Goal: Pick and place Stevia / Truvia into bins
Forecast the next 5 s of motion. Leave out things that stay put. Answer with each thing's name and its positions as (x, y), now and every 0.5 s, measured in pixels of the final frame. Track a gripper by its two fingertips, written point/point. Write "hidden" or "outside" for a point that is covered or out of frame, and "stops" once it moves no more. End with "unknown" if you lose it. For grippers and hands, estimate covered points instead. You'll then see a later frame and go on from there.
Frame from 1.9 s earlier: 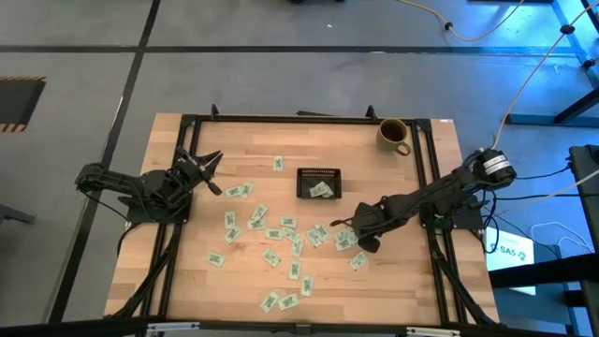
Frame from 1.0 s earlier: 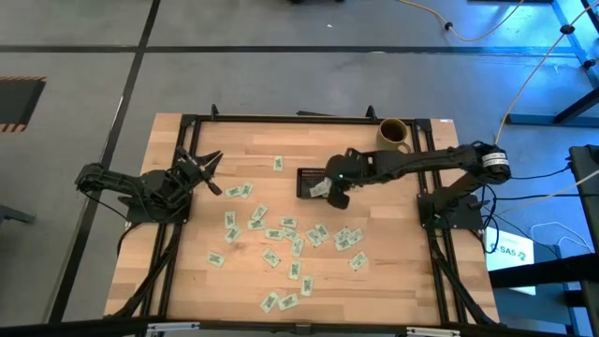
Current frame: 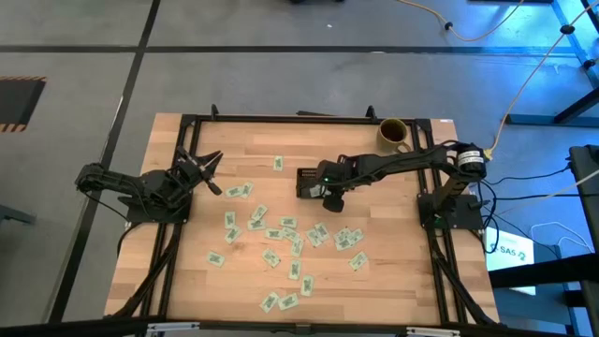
green sweetener packet: (355, 237) (355, 237) hidden hidden hidden hidden hidden hidden hidden (316, 186) (316, 186)
robot's right gripper: (330, 186)/(330, 186) (332, 194)/(333, 189) (350, 233)/(350, 227) (360, 237)/(361, 231) (363, 234)/(363, 233) (346, 224)/(346, 223) (320, 186)/(320, 185) (325, 185)/(325, 184) (324, 186)/(324, 185) (327, 187)/(328, 181) (339, 201)/(340, 194)

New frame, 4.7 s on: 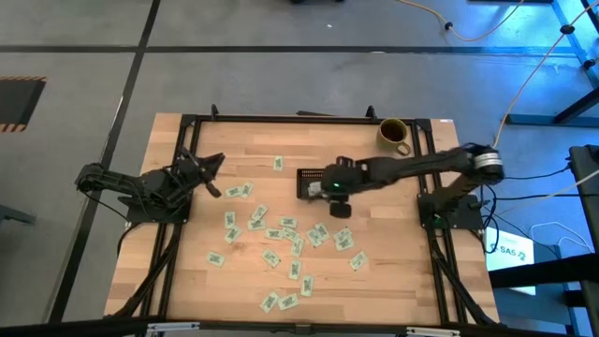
robot's left gripper: (223, 154)/(224, 156) (231, 169)/(232, 171) (268, 189)/(269, 191) (309, 220)/(309, 222) (313, 225)/(313, 227) (313, 225)/(313, 228) (313, 225)/(313, 227) (314, 225)/(314, 227) (314, 216)/(314, 218) stops
robot's right gripper: (330, 193)/(330, 187) (345, 203)/(345, 196) (342, 201)/(343, 194) (342, 202)/(342, 194) (344, 203)/(344, 196) (350, 221)/(348, 214) (348, 229)/(347, 224) (346, 233)/(345, 230) (346, 234)/(345, 231) (346, 232)/(346, 232) (337, 222)/(337, 222)

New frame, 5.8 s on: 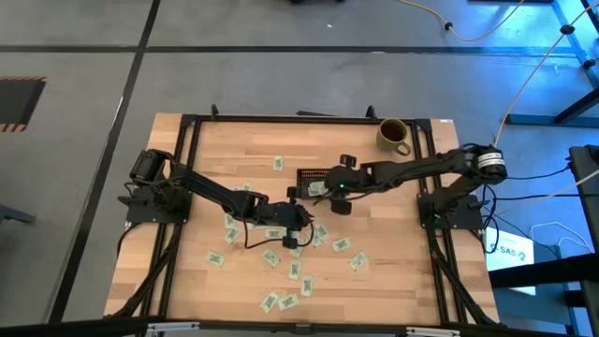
robot's left gripper: (314, 217)/(314, 219) (314, 217)/(314, 219) (314, 220)/(314, 222) (320, 220)/(319, 224) (324, 227)/(323, 232) (322, 227)/(322, 232) (321, 231)/(321, 234) (320, 232)/(320, 232) (323, 199)/(323, 199) (318, 187)/(318, 187) (317, 183)/(318, 185)
robot's right gripper: (330, 184)/(330, 184) (328, 186)/(329, 183) (331, 198)/(332, 192) (347, 208)/(347, 201) (348, 207)/(349, 200) (348, 207)/(348, 200) (348, 207)/(349, 200) (348, 207)/(349, 200) (349, 207)/(349, 201) (349, 207)/(349, 201) (351, 225)/(349, 218)

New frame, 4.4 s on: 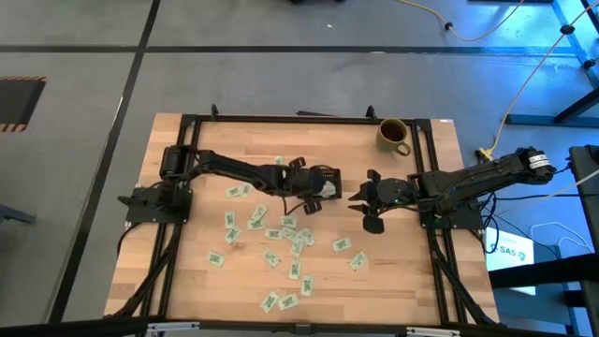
green sweetener packet: (342, 244) (342, 244) (342, 244) (342, 244) (340, 241) (340, 239) (339, 224) (333, 199) (326, 192) stops
robot's left gripper: (318, 186)/(318, 186) (317, 184)/(318, 185) (317, 183)/(319, 186) (318, 183)/(319, 187) (318, 183)/(319, 187) (318, 183)/(319, 187) (317, 185)/(319, 188) (314, 207)/(314, 211) (312, 219)/(312, 223) (311, 222)/(311, 226) (302, 220)/(302, 223)
robot's right gripper: (349, 207)/(349, 201) (350, 218)/(350, 212) (347, 237)/(345, 230) (347, 242)/(345, 236) (348, 239)/(347, 237) (349, 236)/(349, 236) (347, 224)/(347, 224) (339, 193)/(339, 193) (332, 187)/(332, 187) (331, 187)/(331, 185) (333, 188)/(334, 183)

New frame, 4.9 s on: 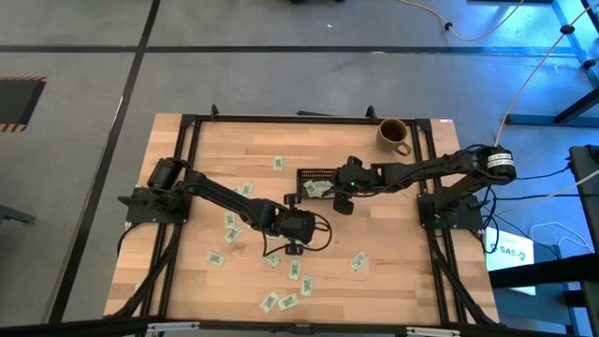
robot's left gripper: (306, 221)/(306, 224) (292, 216)/(293, 219) (289, 219)/(290, 221) (289, 222)/(289, 222) (290, 218)/(291, 220) (290, 223)/(291, 226) (291, 223)/(291, 224) (302, 221)/(302, 221) (317, 191)/(317, 191) stops
robot's right gripper: (332, 188)/(333, 183) (340, 195)/(341, 189) (340, 201)/(341, 195) (340, 201)/(341, 195) (340, 201)/(341, 195) (341, 201)/(342, 195) (341, 201)/(342, 195) (354, 217)/(354, 211) (354, 222)/(353, 216) stops

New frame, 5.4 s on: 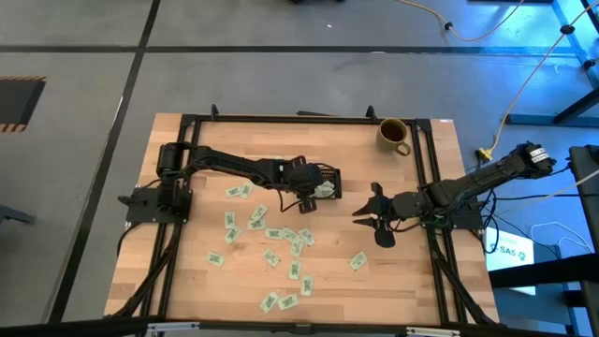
robot's left gripper: (316, 186)/(316, 186) (316, 185)/(316, 188) (316, 223)/(315, 227) (312, 234)/(310, 239) (311, 236)/(309, 240) (309, 238)/(308, 240) (313, 229)/(313, 229) (314, 187)/(314, 187) stops

